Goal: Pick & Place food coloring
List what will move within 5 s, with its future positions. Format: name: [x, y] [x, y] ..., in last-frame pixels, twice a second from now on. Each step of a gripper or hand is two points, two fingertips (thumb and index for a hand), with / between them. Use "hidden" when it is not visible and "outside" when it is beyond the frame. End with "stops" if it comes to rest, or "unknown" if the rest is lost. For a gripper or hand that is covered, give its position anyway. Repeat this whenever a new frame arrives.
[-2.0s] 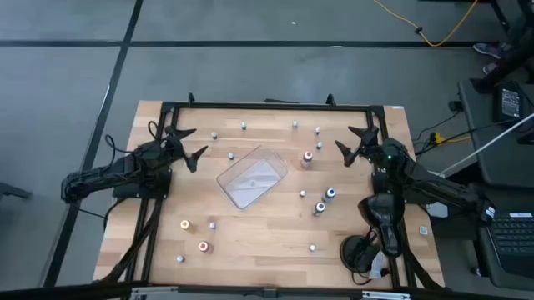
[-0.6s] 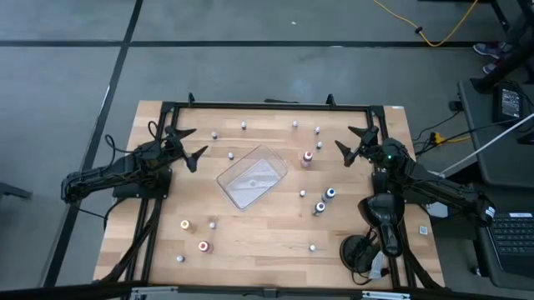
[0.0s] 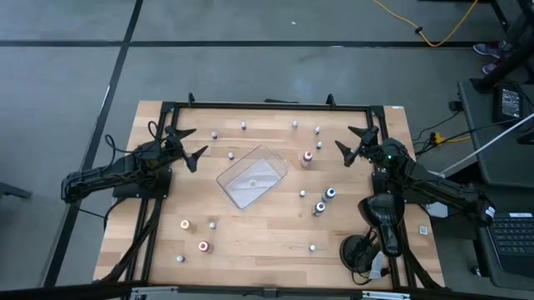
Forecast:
human hand: outside outside outside outside outside outside outside outside [241, 293]/[232, 291] [248, 285]/[240, 284] [252, 282]/[243, 281]
robot's left gripper: [197, 130]/[208, 146] [197, 130]/[208, 146] [197, 130]/[208, 146] [195, 127]/[207, 141] [195, 123]/[206, 138] [196, 104]/[209, 120] [213, 91]/[230, 102] [232, 90]/[251, 98] [239, 104]/[254, 113] [240, 115]/[253, 125] [241, 119]/[252, 130]

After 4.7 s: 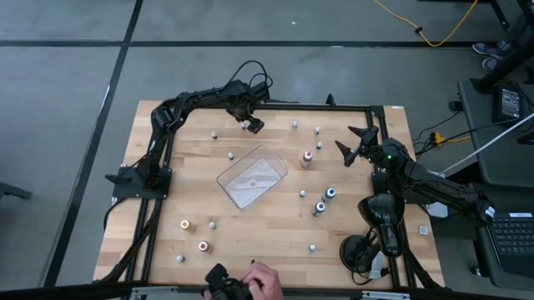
human hand: [251, 283]/[243, 282] [252, 281]/[243, 280] [253, 279]/[244, 278] [253, 280]/[244, 279] [252, 281]/[244, 279] [247, 293]/[238, 288] outside outside outside outside outside
robot's left gripper: [239, 118]/[251, 129] [241, 119]/[252, 130] [242, 120]/[250, 128] [242, 121]/[249, 129] [244, 124]/[246, 126] [243, 123]/[245, 125] [238, 126]/[240, 128] [233, 145]/[235, 147] [237, 168]/[239, 170] [241, 181]/[242, 184] [242, 189]/[243, 192]

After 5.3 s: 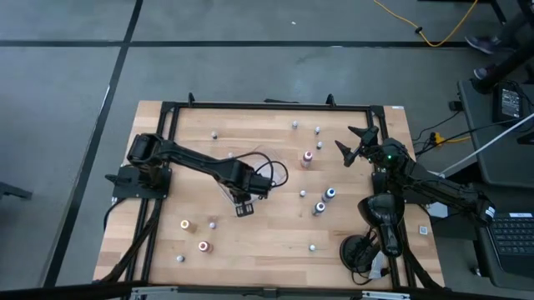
robot's left gripper: [244, 193]/[244, 195] [244, 195]/[245, 197] [244, 194]/[245, 199] [243, 193]/[245, 199] [246, 190]/[248, 197] [243, 161]/[249, 171] [225, 131]/[237, 140] [213, 123]/[225, 130] [210, 131]/[222, 137] [209, 130]/[221, 136] [212, 132]/[218, 136]

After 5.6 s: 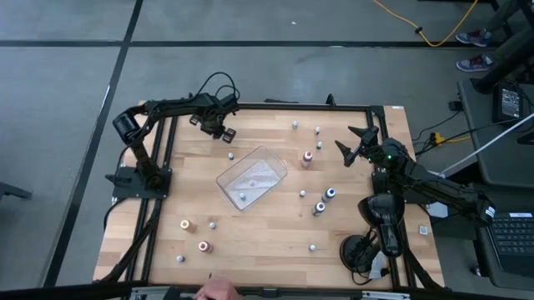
robot's left gripper: [214, 134]/[217, 136] [216, 130]/[218, 131] [230, 153]/[232, 155] [240, 172]/[242, 175] [243, 174]/[245, 177] [241, 181]/[242, 183] [239, 185]/[240, 187] [239, 186]/[241, 189] [238, 186]/[241, 191] [241, 182]/[246, 191] [242, 167]/[249, 180]

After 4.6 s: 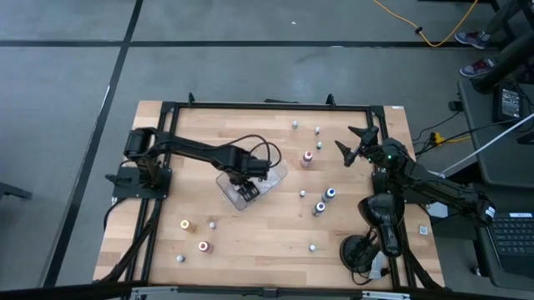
robot's left gripper: [240, 178]/[247, 188] [241, 163]/[248, 176] [226, 136]/[237, 146] [227, 134]/[234, 146] [231, 140]/[233, 152] [226, 141]/[232, 152] [226, 145]/[236, 153] [227, 151]/[239, 156] [226, 153]/[238, 156] [227, 153]/[237, 155] [230, 155]/[232, 156]

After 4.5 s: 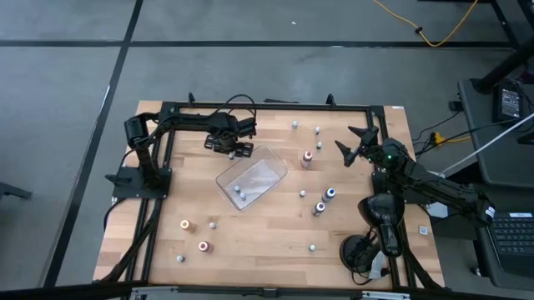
robot's left gripper: [227, 153]/[237, 155] [230, 155]/[232, 156] [229, 150]/[232, 151] [224, 143]/[227, 144] [240, 149]/[242, 151] [246, 168]/[247, 171] [253, 180]/[254, 183] [248, 186]/[248, 189] [245, 189]/[246, 192] [245, 187]/[246, 192] [250, 184]/[251, 192]

